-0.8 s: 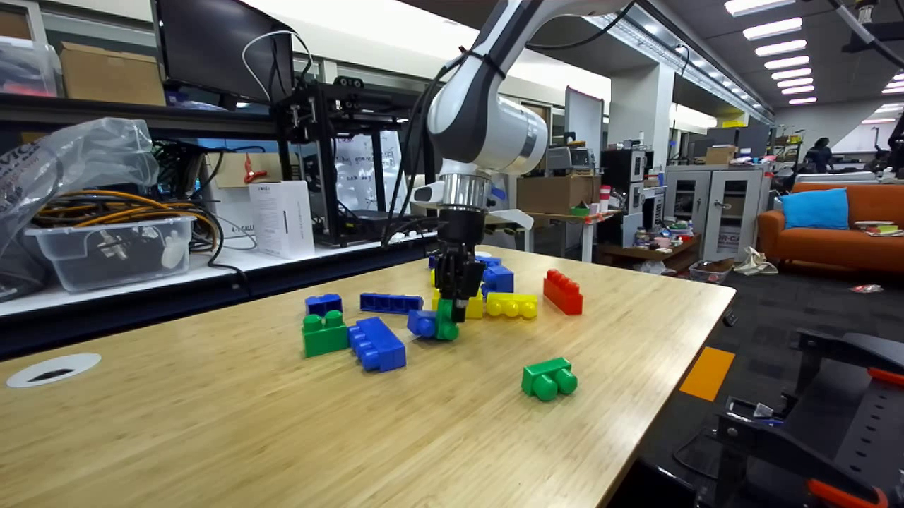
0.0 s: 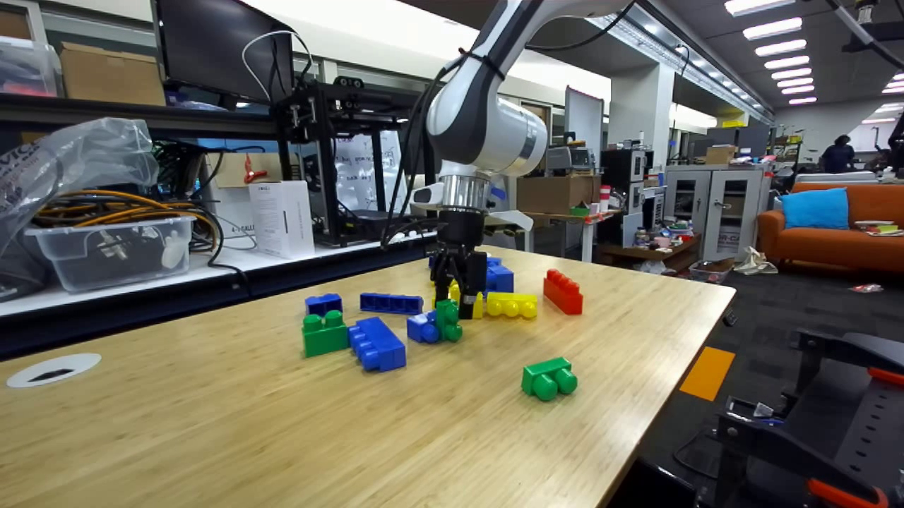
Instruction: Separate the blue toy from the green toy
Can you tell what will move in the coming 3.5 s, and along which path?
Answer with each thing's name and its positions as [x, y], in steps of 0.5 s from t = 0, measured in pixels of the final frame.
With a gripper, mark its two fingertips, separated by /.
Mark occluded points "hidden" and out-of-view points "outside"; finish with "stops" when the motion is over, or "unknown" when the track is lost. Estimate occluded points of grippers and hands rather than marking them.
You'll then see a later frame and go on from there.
small blue toy block: [422, 327] [457, 324] [492, 320] stops
small green toy block: [448, 320] [478, 332] [509, 343] stops
gripper: [441, 307]/[465, 318] [486, 330]/[505, 337] [530, 328]/[544, 325] [523, 309]/[534, 303] [506, 273]/[509, 273] [513, 263]/[512, 269] stops

